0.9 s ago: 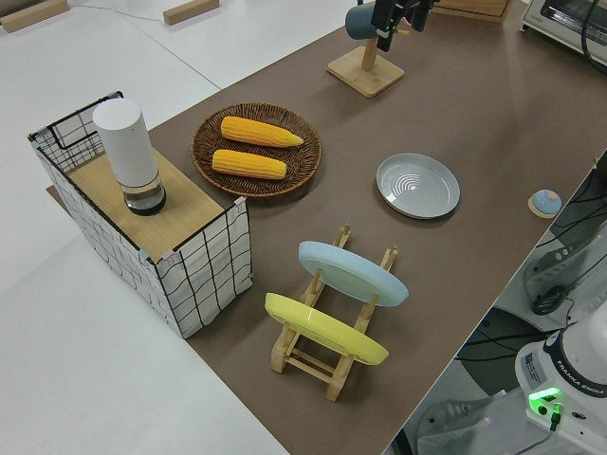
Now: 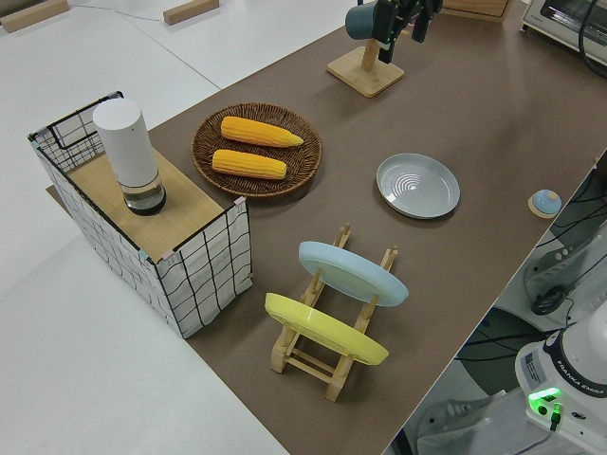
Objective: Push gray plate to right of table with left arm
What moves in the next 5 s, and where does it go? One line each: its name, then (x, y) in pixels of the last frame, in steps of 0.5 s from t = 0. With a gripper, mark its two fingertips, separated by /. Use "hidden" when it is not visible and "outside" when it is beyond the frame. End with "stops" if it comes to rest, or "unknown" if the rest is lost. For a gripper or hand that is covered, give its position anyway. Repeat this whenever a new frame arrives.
gray plate: (418, 186) (418, 186) (418, 186) (418, 186) (418, 186) (418, 186) (419, 186) (419, 186) (423, 180) (440, 162) (463, 138)
black robot gripper: (386, 62)/(418, 41) (387, 102)/(418, 79) (388, 142)/(417, 118) (388, 170)/(416, 146) (387, 190)/(414, 166) (386, 210)/(412, 186) (390, 216)/(408, 197) (395, 213)/(403, 205) (403, 206)/(407, 202) (421, 186)/(425, 183) (446, 161)/(450, 157)

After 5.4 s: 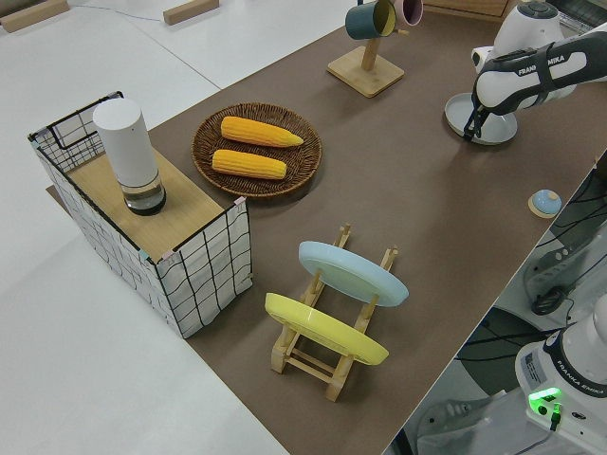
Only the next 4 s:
gray plate: (481, 118) (495, 108) (508, 99) stops
black robot gripper: (467, 140)/(469, 136) (483, 130)/(486, 126) (497, 121)/(500, 116) (495, 121)/(505, 108) (492, 121)/(507, 101) (477, 115)/(493, 94) (455, 110)/(475, 89) (433, 105)/(456, 84) (414, 100)/(440, 80)

